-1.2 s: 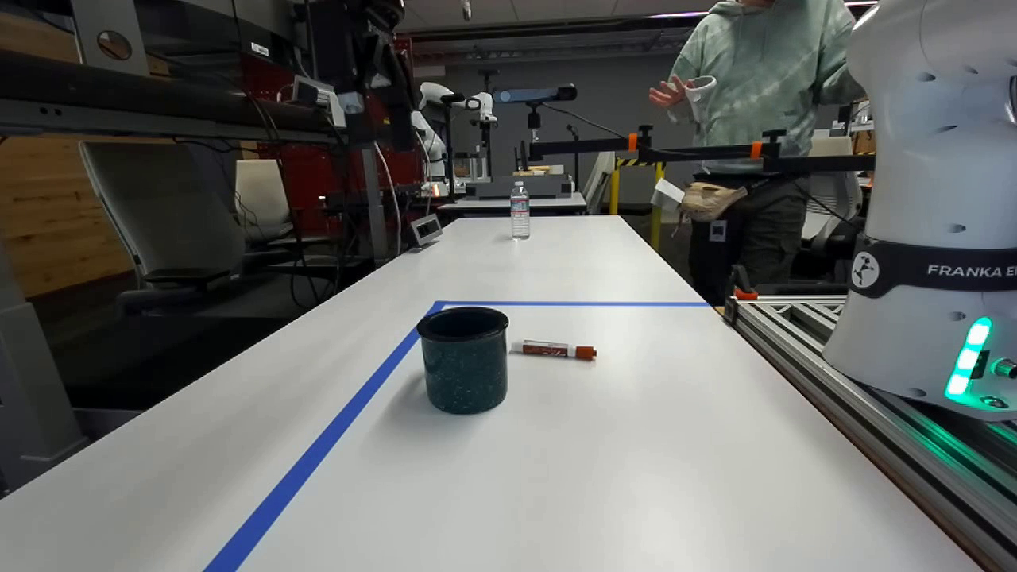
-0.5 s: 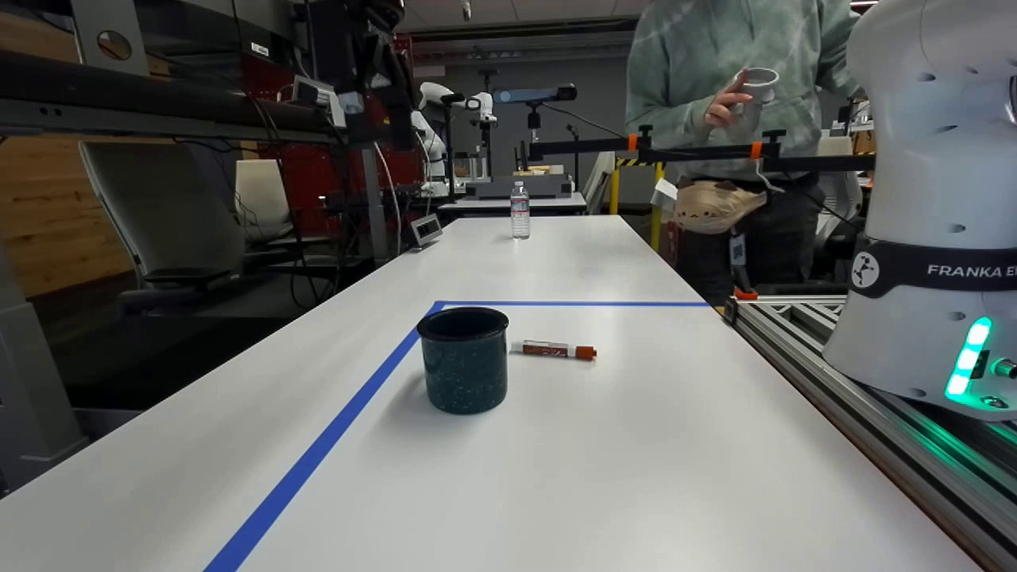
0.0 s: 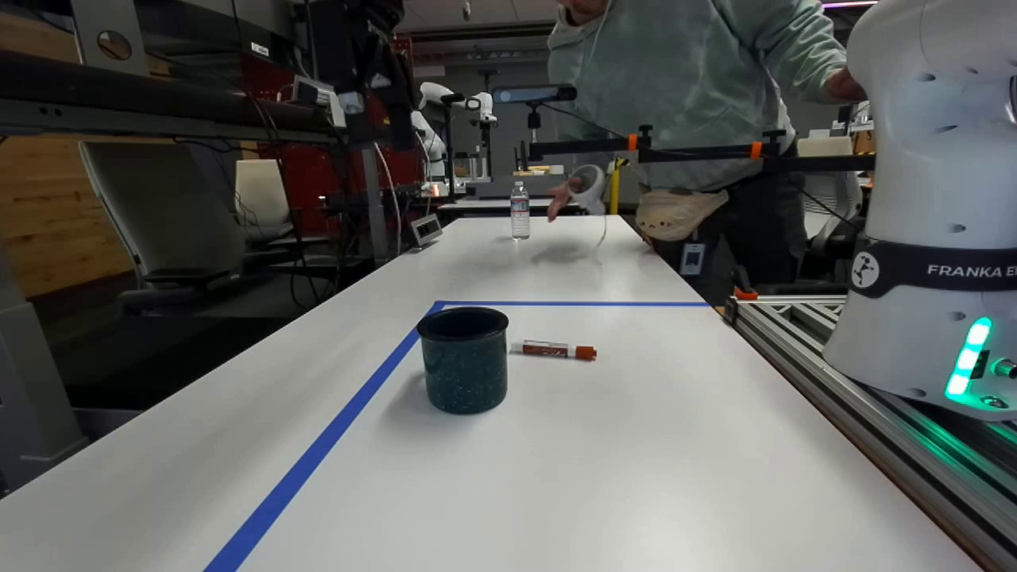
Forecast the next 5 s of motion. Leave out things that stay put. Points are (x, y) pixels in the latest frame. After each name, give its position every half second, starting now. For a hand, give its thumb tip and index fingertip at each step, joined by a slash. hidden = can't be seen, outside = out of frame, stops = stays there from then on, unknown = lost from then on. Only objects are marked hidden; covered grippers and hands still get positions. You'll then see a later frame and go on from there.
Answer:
white VR controller: (588, 189) (551, 216) (554, 219) (607, 196) (676, 163) (745, 131) hidden hidden hidden hidden hidden
hand on the left: (551, 191)/(550, 219) (507, 226)/(514, 246) (511, 231)/(519, 253) (579, 202)/(589, 223) (668, 162)/(681, 179) (757, 122)/(773, 136) outside outside outside outside outside
hand on the right: (828, 89)/(860, 83) (782, 32)/(819, 5) outside outside outside (799, 175)/(810, 191) outside outside outside outside outside

